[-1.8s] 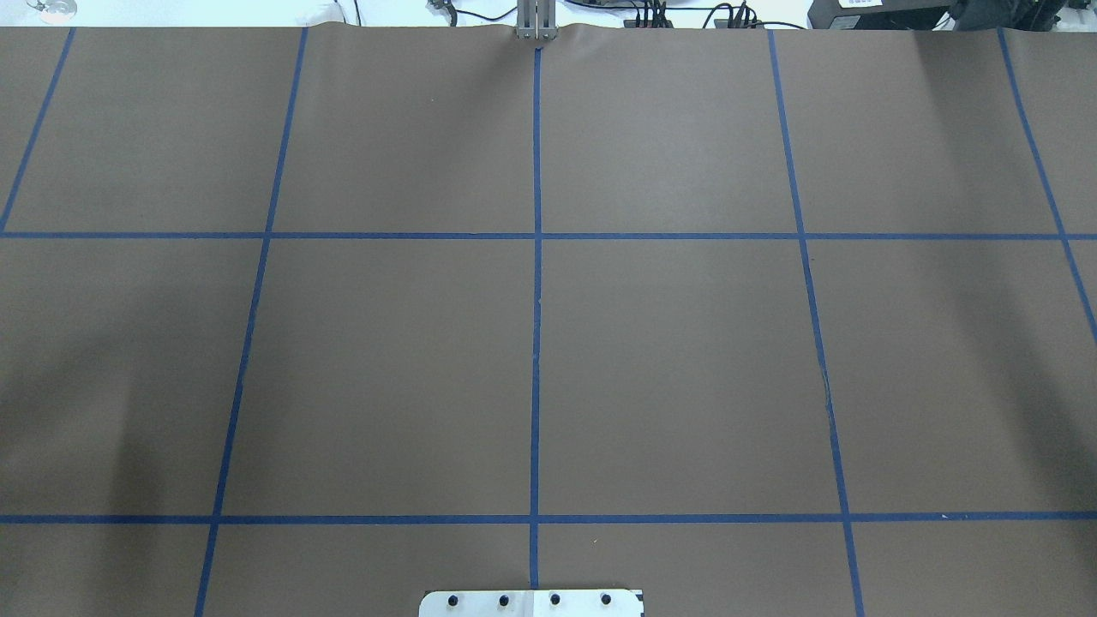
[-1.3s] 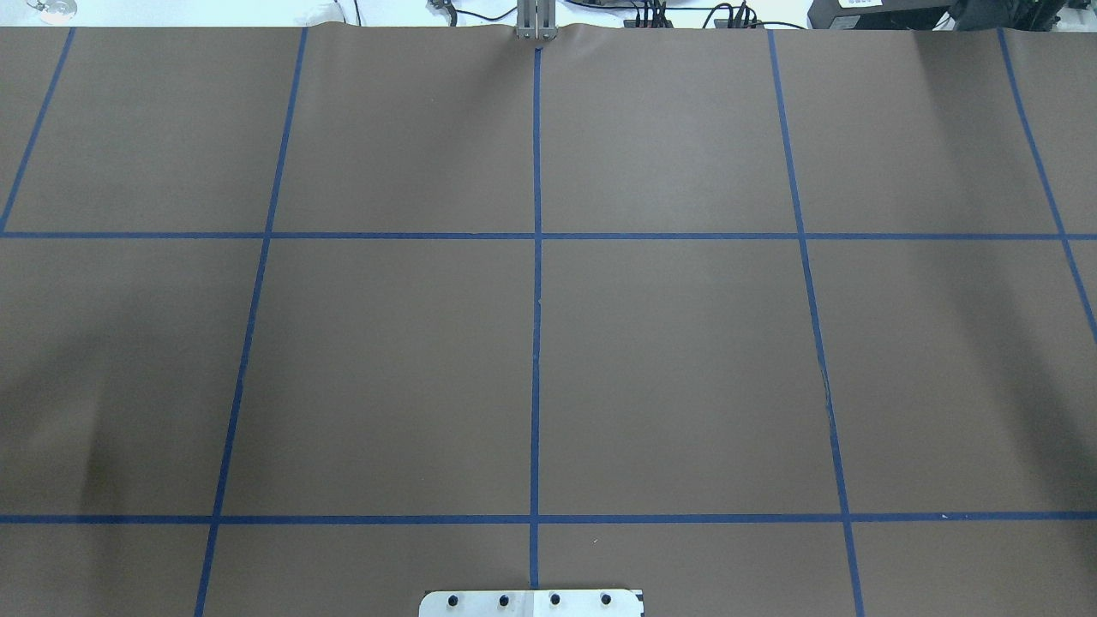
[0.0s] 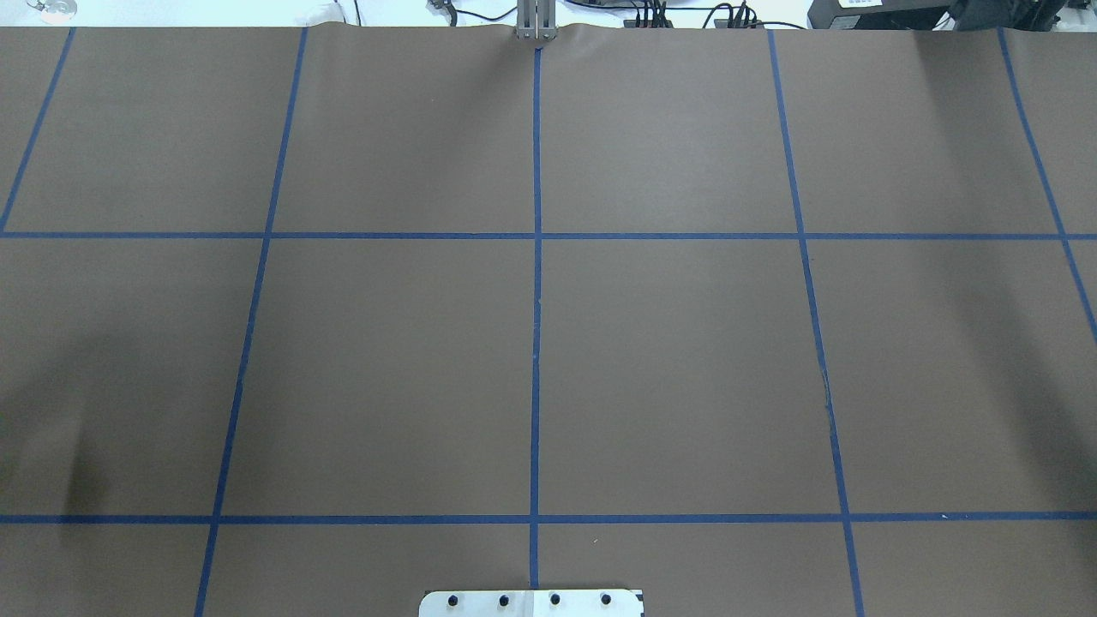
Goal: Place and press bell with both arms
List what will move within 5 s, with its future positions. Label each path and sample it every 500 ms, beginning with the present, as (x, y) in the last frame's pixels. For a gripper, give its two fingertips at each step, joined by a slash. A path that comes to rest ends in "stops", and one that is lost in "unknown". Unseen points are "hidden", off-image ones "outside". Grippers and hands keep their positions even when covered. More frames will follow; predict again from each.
blue bell with cream button: hidden hidden hidden hidden hidden hidden hidden hidden (111, 161) (262, 193) (377, 207)
robot's left gripper: outside outside outside outside outside outside outside outside (93, 159)/(132, 139) (250, 192)/(290, 188) (364, 196)/(401, 204)

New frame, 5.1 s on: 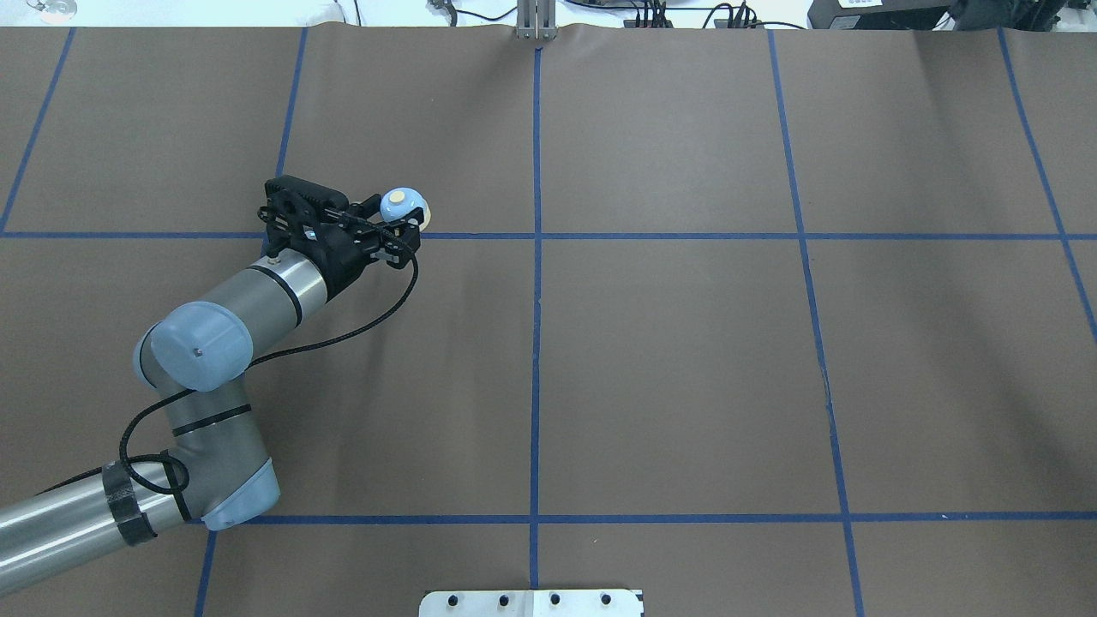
blue bell with cream button: (405, 211) (473, 216) (519, 226) (529, 244) (533, 257) (534, 264) (536, 268) stops
robot's left gripper: (382, 199)/(418, 210) (460, 200)/(494, 218) (503, 213)/(537, 230) (515, 228)/(549, 246) (518, 244)/(551, 262) (520, 252)/(553, 270) (520, 255)/(553, 273) (521, 255)/(554, 273) (517, 251)/(555, 271) (514, 248)/(563, 272) (510, 221)/(566, 246)
robot's right gripper: outside outside outside outside outside outside outside outside outside outside (1087, 226)/outside

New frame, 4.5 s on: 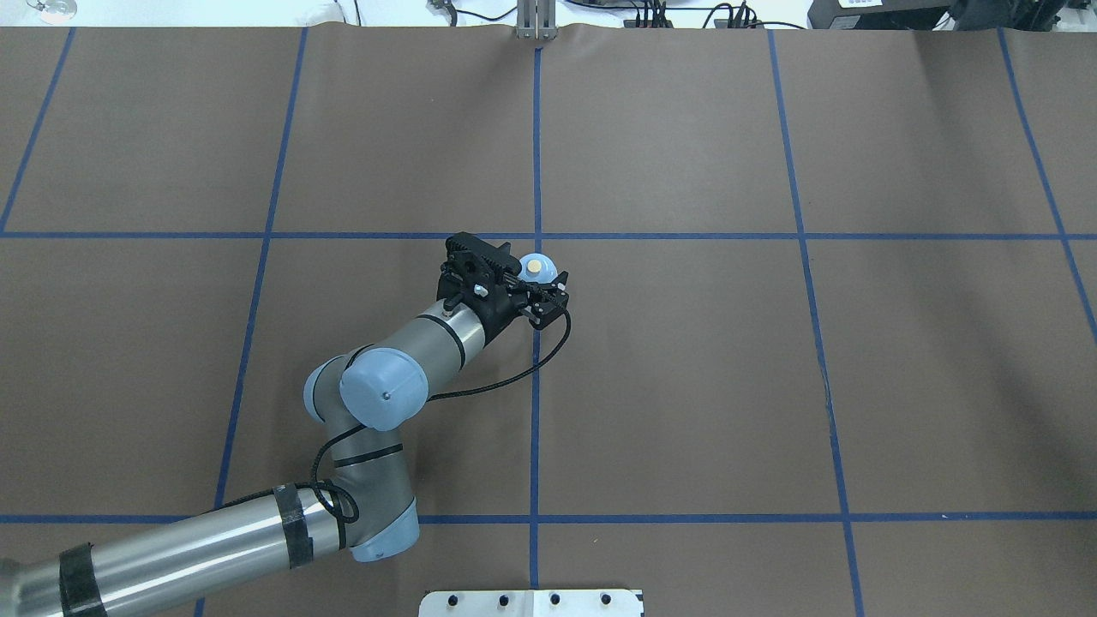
robot's left gripper: (514, 246)/(565, 272) (508, 217)/(564, 242) (471, 159)/(528, 179) (395, 116)/(449, 130) (299, 110)/(354, 115) (187, 110)/(242, 108) (136, 130)/(191, 126) (134, 135)/(188, 131) (133, 135)/(187, 131) (128, 132)/(182, 127) (121, 136)/(174, 130)
robot's right gripper: outside (1083, 220)/outside (1015, 196)/(1083, 192) (858, 183)/(925, 184) (727, 199)/(796, 197) (626, 229)/(690, 227) (550, 242)/(613, 242) (514, 247)/(570, 246) (538, 254)/(545, 254) (539, 262)/(539, 262) (529, 258)/(529, 258)

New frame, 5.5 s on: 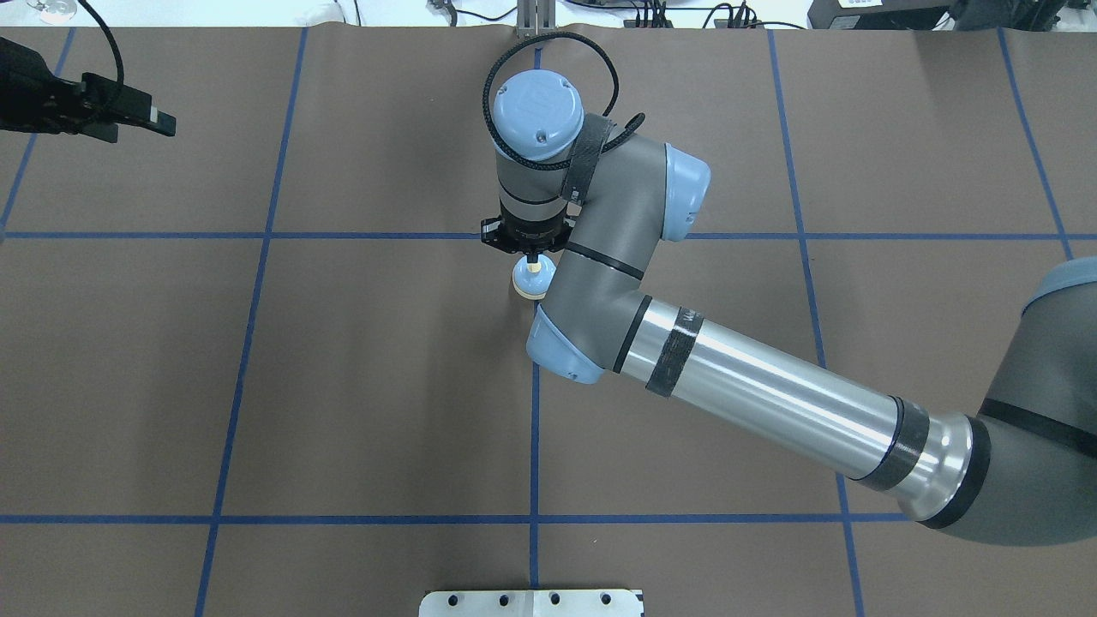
robot's left gripper: (119, 135)/(172, 129) (118, 134)/(172, 128) (116, 133)/(170, 127) (114, 130)/(168, 124) (93, 129)/(146, 121) outside/(18, 119) outside outside outside outside outside
robot's right gripper: (529, 257)/(529, 257) (534, 262)/(534, 262) (534, 270)/(534, 270) (520, 235)/(520, 235) (526, 203)/(543, 204) (636, 198)/(702, 193) (779, 206)/(854, 189) (863, 215)/(940, 201) (1013, 170)/(1090, 164) outside outside

